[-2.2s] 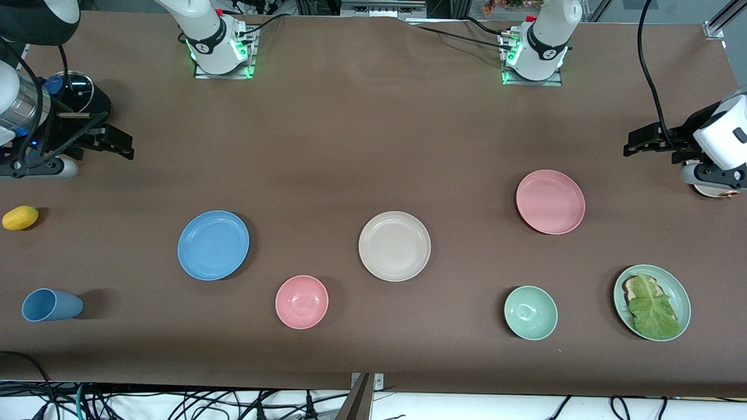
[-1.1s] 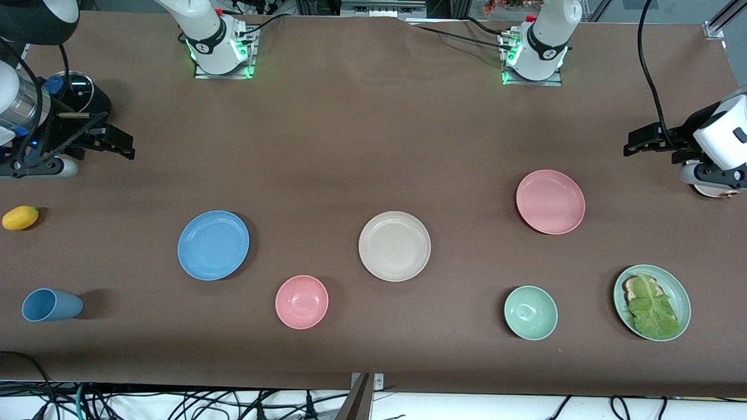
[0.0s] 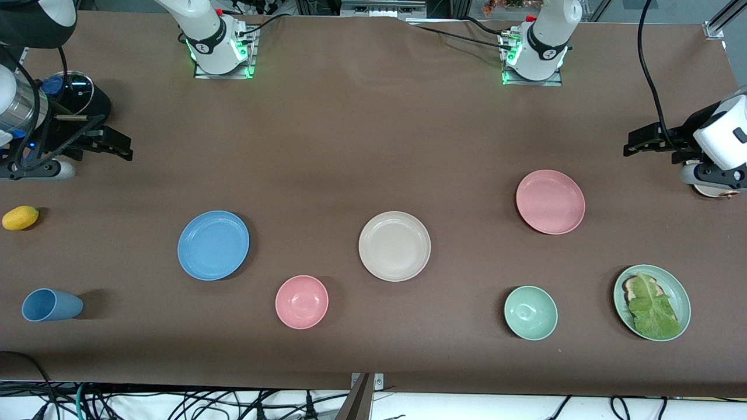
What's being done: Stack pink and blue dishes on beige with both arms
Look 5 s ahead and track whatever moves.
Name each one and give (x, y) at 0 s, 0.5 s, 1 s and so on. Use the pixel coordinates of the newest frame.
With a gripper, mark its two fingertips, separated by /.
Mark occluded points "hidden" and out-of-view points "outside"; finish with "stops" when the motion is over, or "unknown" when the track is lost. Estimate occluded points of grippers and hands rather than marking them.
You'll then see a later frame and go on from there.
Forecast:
robot's left gripper: (627, 151)/(671, 158) (626, 151)/(671, 158) (617, 170)/(657, 175) (595, 199)/(631, 204) (580, 223)/(612, 225) (584, 225)/(613, 231) (572, 209)/(597, 217) (571, 202)/(594, 212) (570, 199)/(593, 210) (570, 202)/(585, 209) (574, 207)/(575, 207)

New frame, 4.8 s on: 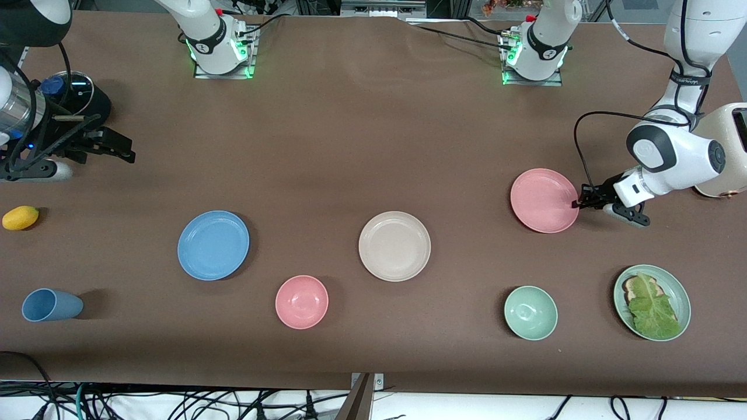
pink plate: (545, 201) (542, 200) (517, 215) (478, 229) (427, 243) (406, 247) (399, 247) stops
robot's left gripper: (573, 205)/(577, 207) (574, 209)/(575, 209) (559, 219)/(560, 219) (509, 230)/(510, 230) (461, 239)/(463, 239) (435, 239)/(437, 239) (430, 241)/(431, 241) (427, 240)/(428, 240) (421, 245)/(441, 242) (453, 235)/(482, 232) (505, 230)/(537, 231)
robot's right gripper: (87, 159)/(131, 159) (85, 159)/(129, 159) (86, 160)/(130, 160) (90, 162)/(133, 161) (92, 164)/(136, 163) (112, 182)/(152, 182) (121, 208)/(160, 208) (151, 252)/(184, 250) (164, 245)/(195, 244) (161, 242)/(186, 241) (168, 242)/(183, 241)

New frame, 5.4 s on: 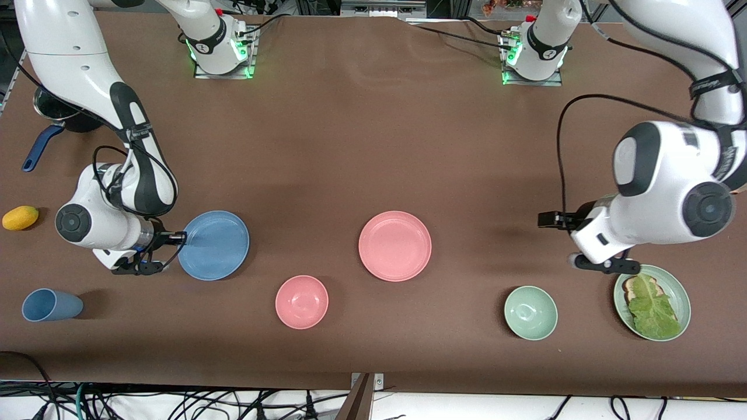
blue plate: (214, 245) (215, 244) (217, 243) (266, 239) (332, 236) (374, 240) (393, 243) stops
robot's left gripper: (541, 223)/(578, 227) (587, 209)/(629, 214) (637, 196)/(680, 198) (641, 183)/(683, 186) (656, 181)/(698, 182) (648, 165)/(696, 166) (648, 155)/(698, 156) (638, 158)/(687, 159) (632, 159)/(680, 161) stops
robot's right gripper: (174, 241)/(184, 241) (178, 243)/(179, 243) (176, 246)/(177, 246) (205, 241)/(207, 241) (295, 226)/(297, 227) (342, 224)/(343, 225) (360, 227)/(361, 227) (360, 228)/(361, 228) (354, 225)/(368, 231) (316, 235)/(343, 243) (232, 249)/(268, 252)

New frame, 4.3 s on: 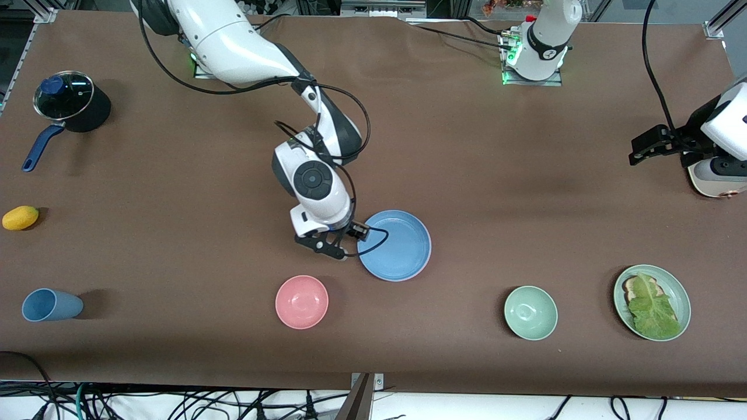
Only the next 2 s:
robot's right gripper: (336, 229)/(358, 238) (259, 248)/(294, 253) (179, 227)/(217, 227) (143, 158)/(184, 157) (112, 148)/(155, 146)

